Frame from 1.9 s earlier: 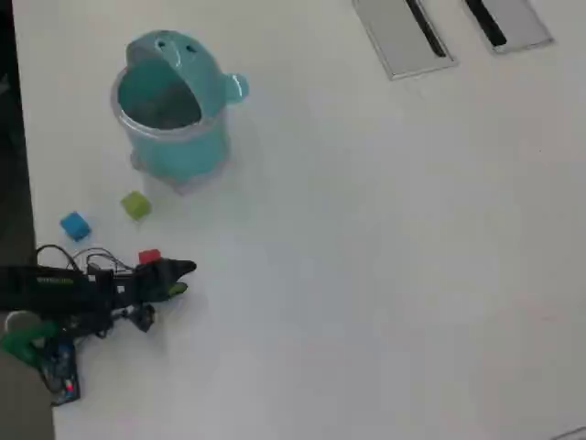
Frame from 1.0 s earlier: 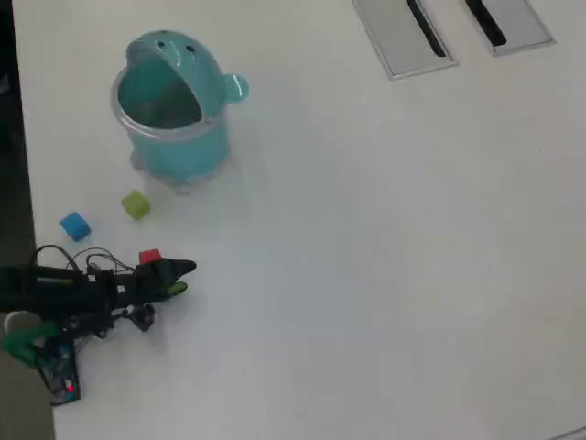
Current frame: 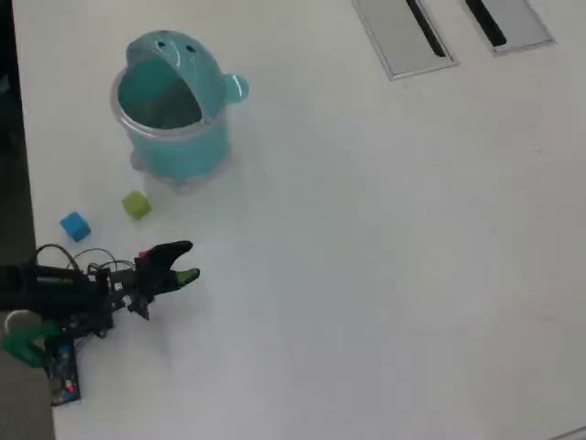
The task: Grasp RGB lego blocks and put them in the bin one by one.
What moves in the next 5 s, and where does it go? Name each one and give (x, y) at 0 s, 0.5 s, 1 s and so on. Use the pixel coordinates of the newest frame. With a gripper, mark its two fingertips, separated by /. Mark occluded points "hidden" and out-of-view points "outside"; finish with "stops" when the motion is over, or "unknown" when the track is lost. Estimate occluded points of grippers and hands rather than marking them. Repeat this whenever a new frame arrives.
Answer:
gripper: (194, 249)/(197, 265) (201, 244)/(204, 261) (217, 220)/(220, 238) (204, 201)/(208, 222) (155, 203)/(166, 218) (139, 218)/(154, 225) (132, 244)/(148, 249) (141, 254)/(157, 254) (140, 264)/(156, 264) (145, 264)/(157, 264) (146, 258)/(156, 258)

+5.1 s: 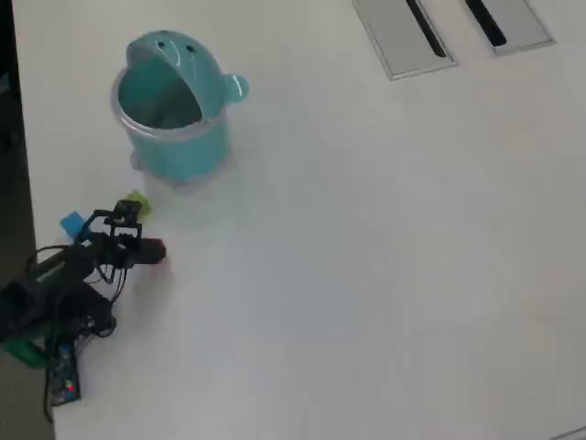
red block: (153, 252) (141, 188) (124, 142) (136, 97) hidden hidden hidden hidden hidden hidden hidden
gripper: (148, 249)/(157, 250) (135, 184)/(145, 186) (119, 135)/(131, 140) (133, 93)/(144, 97) (134, 92)/(148, 93) (130, 111)/(143, 112) (123, 133)/(136, 134) (119, 152)/(132, 154) (122, 177)/(135, 179) (124, 194)/(139, 196) (126, 201)/(141, 203)

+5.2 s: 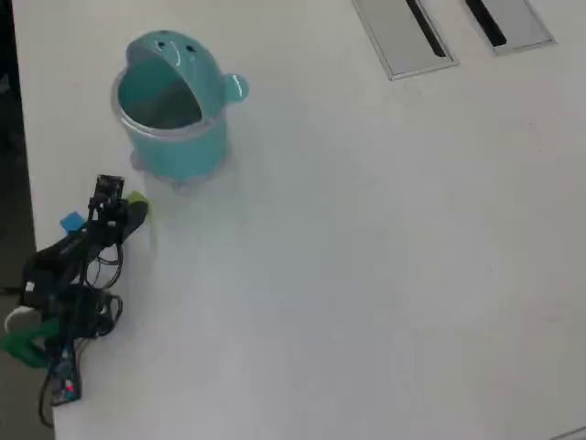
green block: (136, 205) (136, 203) (133, 198) (130, 190) (119, 154) (124, 120) (144, 104) (180, 114) (195, 118) stops
gripper: (122, 202)/(137, 203) (122, 209)/(136, 210) (124, 198)/(138, 198) (125, 184)/(134, 184) (116, 144)/(127, 146) (114, 98)/(125, 100) (138, 90)/(148, 92) (141, 89)/(153, 90) (124, 92)/(137, 92) (97, 118)/(111, 116) (80, 144)/(94, 143)

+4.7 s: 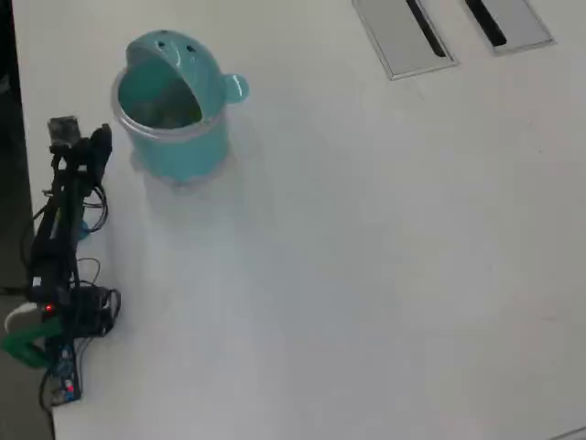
blue block: (75, 226) (75, 226) (75, 226) (75, 226) (75, 226) (75, 226) (73, 221) (78, 165) (85, 91) (125, 77) hidden
gripper: (85, 128)/(99, 127) (81, 160)/(96, 159) (71, 195)/(85, 192) (71, 228)/(85, 224) (72, 233)/(85, 229) (72, 232)/(84, 227) (69, 220)/(79, 217) (68, 155)/(79, 153) (90, 77)/(102, 77) (137, 71)/(148, 73) (143, 80)/(160, 80)

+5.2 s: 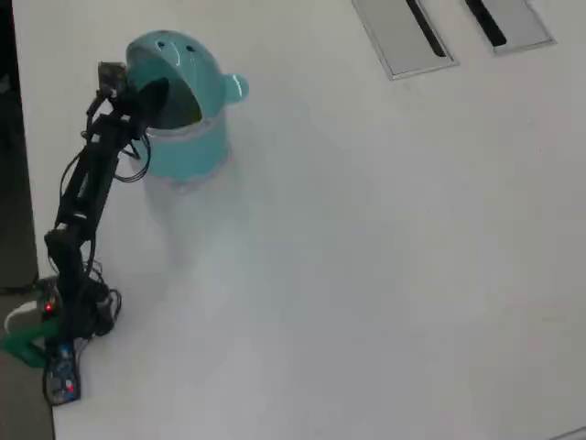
gripper: (142, 79)/(159, 80) (139, 96)/(156, 99) (143, 111)/(160, 119) (149, 122)/(167, 136) (159, 134)/(175, 150) (179, 151)/(191, 168) (197, 178)/(207, 194) (204, 216)/(212, 230) (194, 239)/(200, 251) (188, 242)/(195, 254) (195, 250)/(197, 264)

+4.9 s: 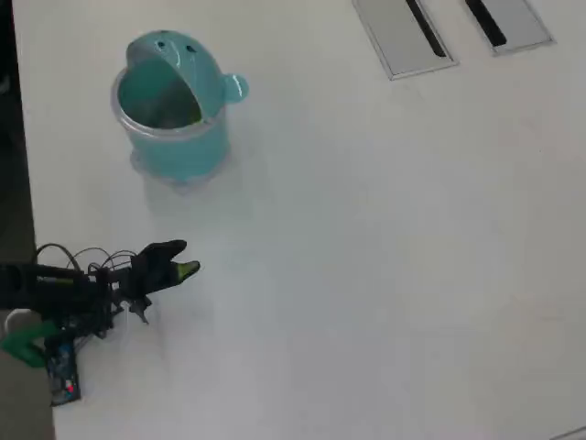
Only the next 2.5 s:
gripper: (192, 248)/(197, 261) (198, 266)/(193, 279) (195, 272)/(188, 284) stops

